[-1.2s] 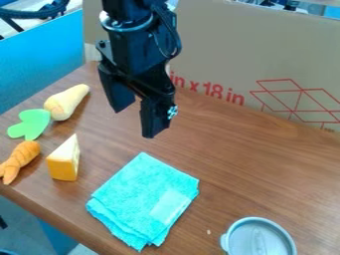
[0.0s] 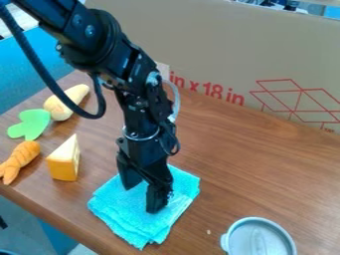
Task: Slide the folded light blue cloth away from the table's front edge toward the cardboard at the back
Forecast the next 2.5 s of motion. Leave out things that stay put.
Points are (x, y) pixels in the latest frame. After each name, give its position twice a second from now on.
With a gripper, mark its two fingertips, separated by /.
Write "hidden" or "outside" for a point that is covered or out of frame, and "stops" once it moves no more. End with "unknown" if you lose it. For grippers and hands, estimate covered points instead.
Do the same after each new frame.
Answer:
folded light blue cloth: (144, 199) (162, 175) (193, 138) (202, 129) (197, 135) (193, 141)
black robot gripper: (129, 188)/(152, 211) (147, 166)/(171, 187) (178, 132)/(201, 147) (180, 114)/(205, 128) (162, 105)/(191, 119) (148, 98)/(180, 112)

